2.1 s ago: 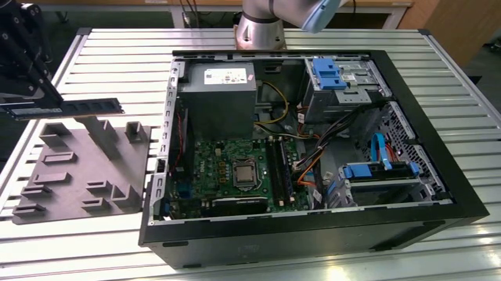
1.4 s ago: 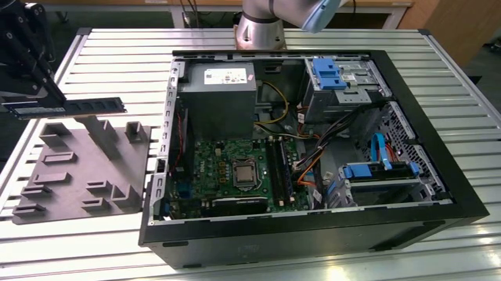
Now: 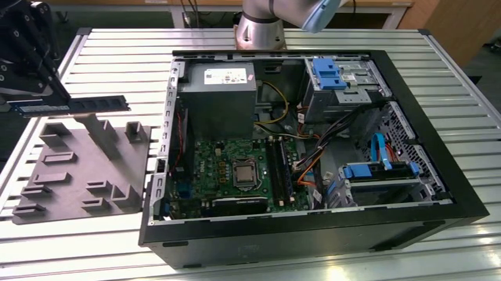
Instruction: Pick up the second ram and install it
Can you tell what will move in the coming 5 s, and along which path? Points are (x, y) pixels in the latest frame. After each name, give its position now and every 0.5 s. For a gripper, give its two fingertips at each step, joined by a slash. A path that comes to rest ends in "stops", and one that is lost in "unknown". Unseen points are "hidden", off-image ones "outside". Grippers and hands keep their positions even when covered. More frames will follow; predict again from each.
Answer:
RAM stick: (69, 107) (70, 105) (70, 105) (73, 104) (75, 103) (77, 102) (79, 101) (81, 101) (83, 100) (85, 99) (87, 98)
black robot gripper: (58, 105)/(59, 102) (59, 104)/(60, 101) (59, 102)/(61, 100) (62, 101)/(63, 99) (64, 101)/(65, 99) (66, 100)/(67, 98) (68, 99)/(69, 97) (70, 98)/(71, 96) (72, 98)/(73, 95) (74, 97)/(76, 95) (76, 96)/(78, 94)

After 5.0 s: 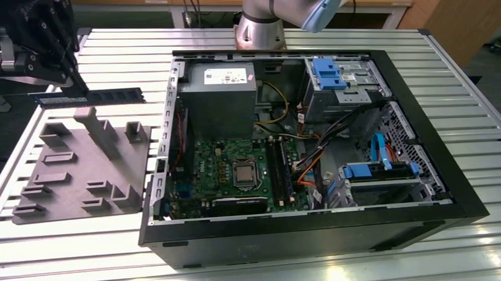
RAM stick: (87, 98) (88, 98) (90, 98) (91, 97) (92, 97) (95, 97) (97, 96) (99, 96) (102, 96) (104, 96) (107, 95)
black robot gripper: (76, 96)/(78, 94) (78, 96)/(79, 94) (79, 95)/(80, 93) (80, 95)/(81, 93) (81, 95)/(83, 93) (84, 95)/(86, 93) (86, 94)/(88, 92) (89, 94)/(91, 92) (92, 94)/(93, 91) (94, 93)/(96, 91) (97, 93)/(99, 90)

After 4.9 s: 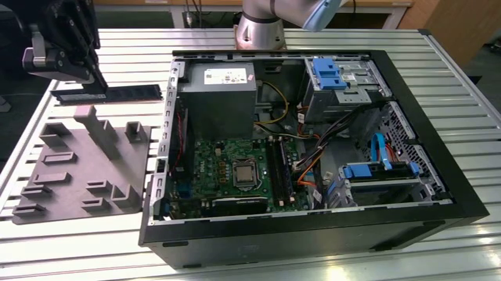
RAM stick: (106, 95) (110, 95) (114, 94) (117, 94) (121, 93) (124, 93) (127, 93) (129, 92) (132, 92) stops
black robot gripper: (96, 93)/(98, 91) (100, 92)/(102, 90) (104, 92)/(106, 89) (107, 91)/(109, 89) (111, 91)/(112, 89) (114, 91)/(115, 89) (116, 90)/(117, 88) (119, 90)/(120, 88) (122, 90)/(123, 87) stops

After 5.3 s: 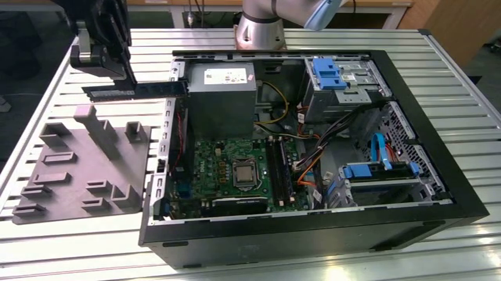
RAM stick: (135, 91) (136, 90) (138, 90) (140, 90) (142, 90) (144, 89) (145, 89) (147, 89) (148, 89) (150, 89) (152, 88)
black robot gripper: (126, 89)/(127, 87) (127, 88)/(128, 86) (128, 87)/(129, 85) (130, 87)/(131, 85) (132, 87)/(133, 85) (134, 87)/(135, 84) (136, 87)/(137, 84) (138, 87)/(138, 84) (140, 87)/(140, 84) stops

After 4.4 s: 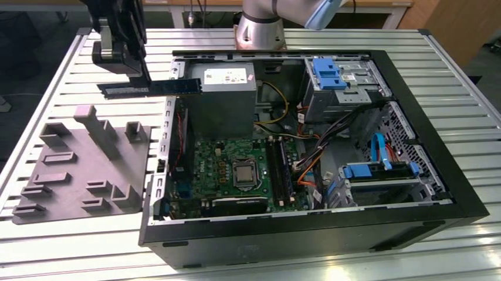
RAM stick: (149, 89) (152, 89) (154, 88) (156, 88) (158, 88) (160, 88) (163, 88) (166, 88) (169, 88) (173, 87) (177, 87)
black robot gripper: (141, 87)/(142, 84) (143, 87)/(144, 84) (145, 87)/(146, 84) (147, 86)/(148, 84) (149, 86)/(149, 84) (151, 86)/(152, 84) (154, 86)/(155, 84) (157, 86)/(158, 84) (161, 86)/(161, 84) (164, 86)/(165, 83) (168, 85)/(169, 83)

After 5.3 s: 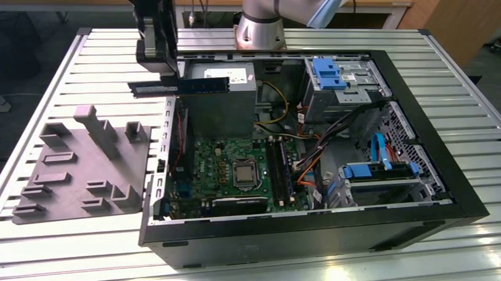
RAM stick: (179, 87) (186, 87) (193, 87) (203, 87) (212, 87) (221, 87) (228, 88) (234, 88) (238, 90) (242, 92) (245, 94)
black robot gripper: (171, 85)/(171, 83) (177, 85)/(178, 83) (185, 85)/(186, 83) (196, 85)/(196, 83) (206, 85)/(206, 83) (214, 85)/(214, 83) (221, 85)/(221, 83) (227, 86)/(227, 84) (232, 88)/(232, 85) (236, 89)/(236, 87) (240, 91)/(240, 89)

